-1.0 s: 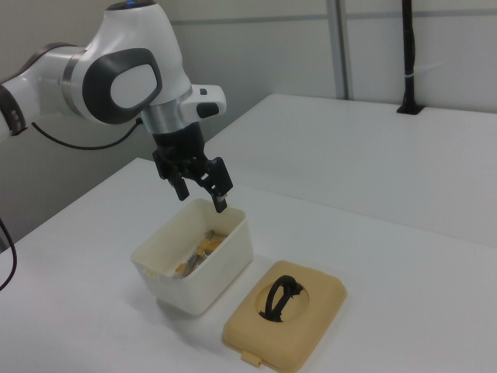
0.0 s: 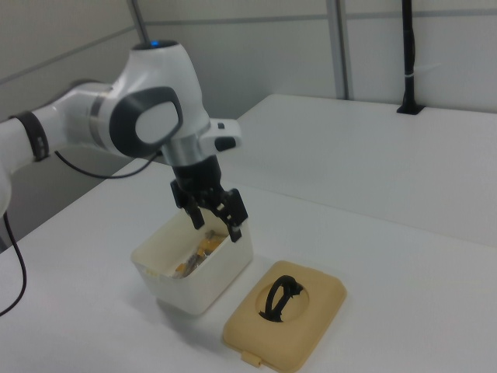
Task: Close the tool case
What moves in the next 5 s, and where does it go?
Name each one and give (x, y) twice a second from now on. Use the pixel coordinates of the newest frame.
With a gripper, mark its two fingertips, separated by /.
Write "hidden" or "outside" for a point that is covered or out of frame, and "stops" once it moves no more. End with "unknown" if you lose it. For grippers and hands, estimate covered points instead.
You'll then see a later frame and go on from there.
tan lid with black handle: (285, 314) (285, 314) (285, 314) (285, 314) (285, 314) (285, 314) (286, 315) (283, 305) (266, 279) (235, 259) (204, 239)
gripper: (235, 238)/(202, 227) (264, 264)/(229, 252) (286, 281)/(251, 270) (309, 298)/(274, 287) (303, 296)/(269, 286) (286, 296)/(264, 290) (279, 295)/(275, 294) (284, 289)/(280, 288) (252, 246)/(248, 244) (199, 219)/(196, 217) (181, 212)/(177, 211)

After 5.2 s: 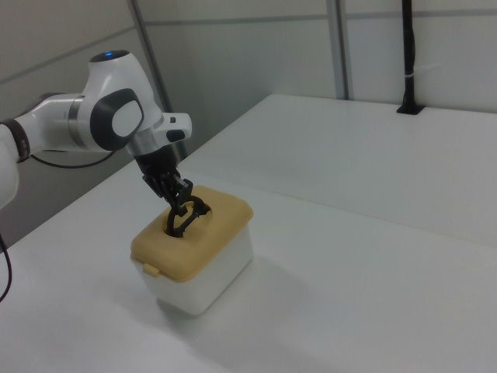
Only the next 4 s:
gripper: (184, 214)/(181, 213) (189, 212)/(186, 211) (181, 209)/(178, 208) (177, 215)/(174, 214) (177, 215)/(174, 214) (179, 217)/(175, 216) (188, 214)/(167, 208) (193, 192)/(161, 184) (212, 195)/(178, 185)

